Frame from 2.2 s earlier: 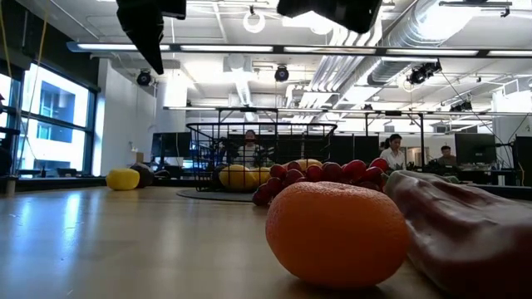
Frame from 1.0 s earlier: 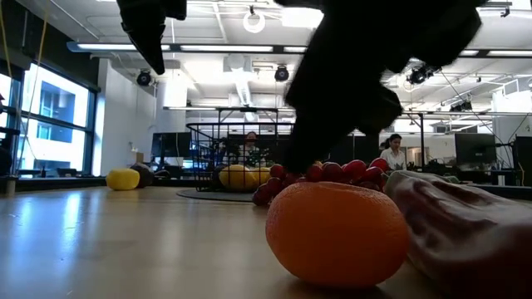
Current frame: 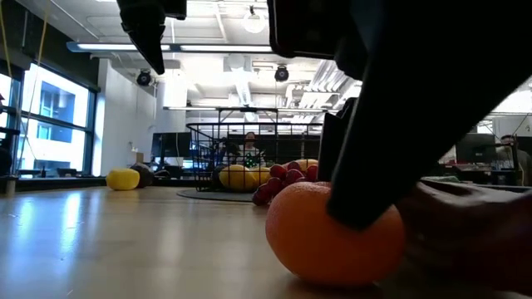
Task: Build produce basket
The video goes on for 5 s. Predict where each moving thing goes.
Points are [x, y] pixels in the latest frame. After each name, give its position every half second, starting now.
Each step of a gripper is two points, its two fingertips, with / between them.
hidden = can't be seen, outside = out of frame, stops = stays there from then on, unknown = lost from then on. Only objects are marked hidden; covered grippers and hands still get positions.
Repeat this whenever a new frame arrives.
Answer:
orange tangerine: [336, 234] [322, 230] [308, 226] [289, 171] [270, 116] [259, 80] [271, 121] [276, 148] [275, 157] [276, 160] [277, 163]
long red pepper: [469, 236] [464, 231] [459, 226] [460, 227] stops
robot's left gripper: [162, 74]/[162, 74] [162, 74]/[162, 74] [162, 74]/[162, 74] [162, 73]/[162, 75] [157, 77]/[160, 79] [152, 80]/[158, 83] [144, 84]/[157, 86] [139, 89]/[156, 89] [142, 107]/[157, 108] [141, 113]/[155, 113] [131, 113]/[148, 113]
robot's right gripper: [340, 218]/[319, 243] [348, 241]/[329, 261] [295, 220]/[301, 247] [218, 112]/[235, 140] [221, 67]/[233, 85] [253, 78]/[261, 86] [268, 119]/[274, 121] [270, 151]/[277, 153] [266, 154]/[274, 157] [265, 147]/[279, 153] [269, 111]/[282, 119]

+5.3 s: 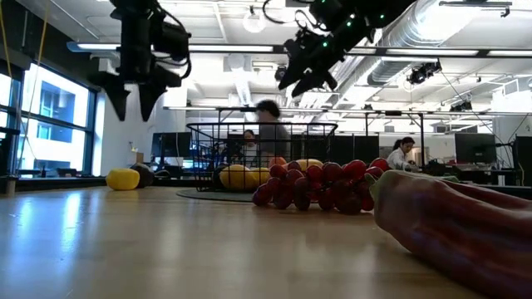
yellow lemon: [123, 179] [123, 179] [123, 179] [122, 179] [121, 179] [129, 168] [172, 120] [213, 82] [227, 103] [230, 130] [234, 149]
robot's left gripper: [123, 120]/[143, 121] [115, 148]/[139, 150] [113, 165]/[138, 167] [109, 173]/[134, 175] [108, 178]/[129, 179] [123, 174]/[133, 174] [170, 118]/[178, 115] [210, 84]/[218, 79] [225, 104]/[233, 100] [229, 134]/[237, 131] [227, 150]/[238, 147]
robot's right gripper: [279, 89]/[290, 95] [286, 84]/[296, 89] [286, 84]/[296, 89] [286, 84]/[296, 89] [286, 84]/[296, 89] [286, 85]/[297, 90] [288, 86]/[298, 90] [288, 85]/[298, 90] [288, 85]/[298, 90] [288, 86]/[299, 90] [290, 89]/[301, 93]

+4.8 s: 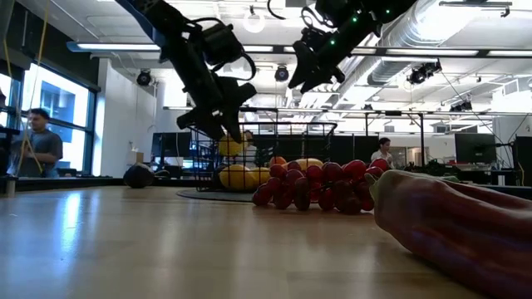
yellow lemon: [232, 145] [236, 156] [224, 170] stops
robot's left gripper: [229, 146]/[238, 144] [229, 146]/[242, 141] [225, 131]/[238, 128] [208, 105]/[214, 102] [190, 85]/[192, 81] [172, 76]/[173, 66] [152, 72]/[150, 61] [148, 61]/[140, 49] [155, 69]/[149, 64] [162, 74]/[157, 71] [165, 76]/[165, 74]
robot's right gripper: [289, 88]/[300, 92] [290, 89]/[301, 93] [289, 89]/[300, 94] [275, 77]/[287, 85] [272, 72]/[286, 86] [301, 79]/[317, 96] [363, 106]/[377, 112] [391, 118]/[404, 114] [400, 125]/[415, 118] [399, 131]/[417, 125] [399, 138]/[418, 134]

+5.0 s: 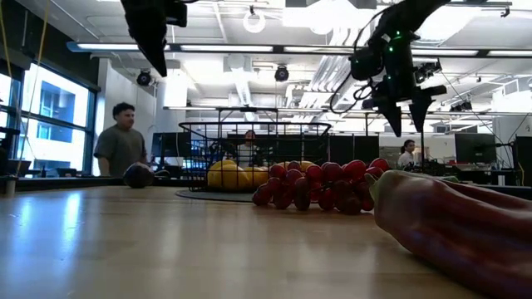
green cucumber: [433, 180] [433, 180] [433, 180] [433, 180] [436, 180] [393, 130] [341, 81] [308, 84] [289, 110] [286, 130] [283, 149]
robot's right gripper: [399, 138]/[418, 134] [413, 163]/[432, 160] [414, 179]/[434, 176] [422, 190]/[444, 188] [429, 188]/[437, 187] [390, 135]/[398, 136] [335, 82]/[341, 85] [304, 84]/[310, 88] [283, 117]/[290, 121] [280, 137]/[288, 141] [276, 132]/[291, 141]

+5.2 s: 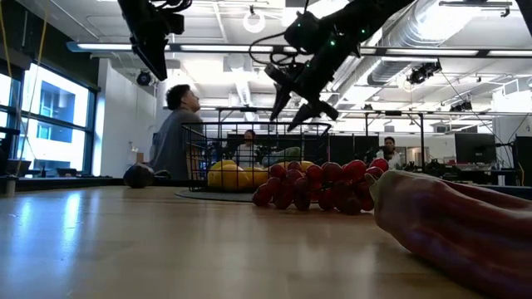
robot's left gripper: [162, 80]/[165, 79] [156, 81]/[163, 81] [146, 100]/[160, 98] [146, 123]/[160, 123] [141, 135]/[155, 136] [141, 136]/[158, 138] [133, 141]/[152, 145] [129, 142]/[153, 146] [127, 149]/[157, 154] [128, 160]/[158, 164] [125, 163]/[155, 167]
robot's right gripper: [271, 121]/[286, 130] [265, 101]/[279, 110] [274, 80]/[287, 87] [280, 77]/[292, 84] stops

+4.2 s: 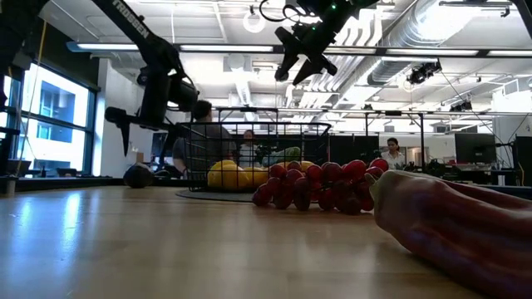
dark round fruit: [139, 176] [139, 176] [138, 176] [139, 176] [153, 165] [186, 140] [218, 115] [226, 126] [231, 144] [236, 154] [244, 155]
robot's left gripper: [126, 155]/[157, 160] [126, 160]/[156, 164] [122, 170]/[153, 174] [123, 174]/[149, 178] [131, 165]/[152, 167] [168, 135]/[187, 132] [210, 120]/[225, 115] [219, 128]/[233, 124] [216, 134]/[235, 129] [215, 133]/[237, 126] [207, 115]/[226, 110]

